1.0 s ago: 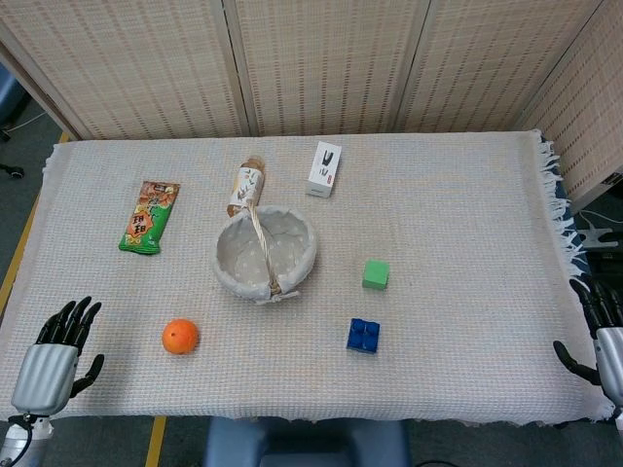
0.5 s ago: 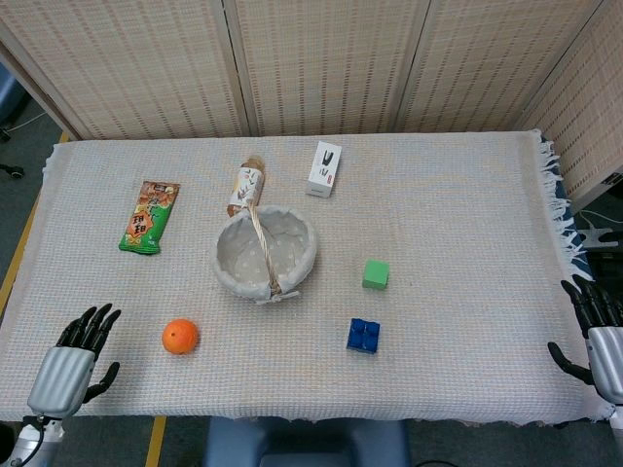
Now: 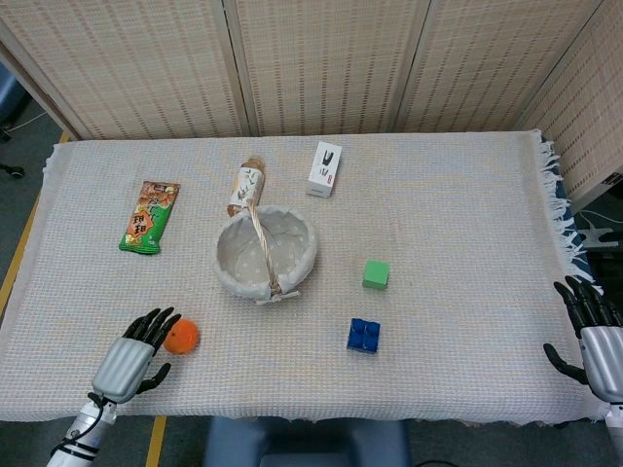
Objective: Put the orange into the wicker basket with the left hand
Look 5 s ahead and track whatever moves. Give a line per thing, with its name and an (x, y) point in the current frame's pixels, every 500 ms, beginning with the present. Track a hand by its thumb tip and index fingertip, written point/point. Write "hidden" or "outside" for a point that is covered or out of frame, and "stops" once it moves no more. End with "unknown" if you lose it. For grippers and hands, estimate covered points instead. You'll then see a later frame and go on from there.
orange: (180, 337) (181, 338) (181, 340) (176, 325) (194, 271) (225, 248) (245, 249) (248, 252) (244, 266) stops
left hand: (168, 365)/(180, 315) (184, 361)/(195, 313) (191, 358)/(202, 322) (190, 339)/(194, 311) (208, 284)/(212, 255) (240, 261)/(242, 232) (260, 262)/(258, 232) (264, 261)/(258, 227) (260, 266)/(253, 223) (198, 274)/(206, 227) (118, 338)/(123, 291)
right hand: (546, 345)/(555, 283) (545, 345)/(554, 283) (544, 345)/(553, 284) (543, 346)/(551, 285) (540, 348)/(546, 286) (541, 348)/(546, 286) (542, 348)/(548, 285) (541, 348)/(547, 285) (541, 346)/(547, 284) (538, 349)/(542, 287) (529, 346)/(529, 286)

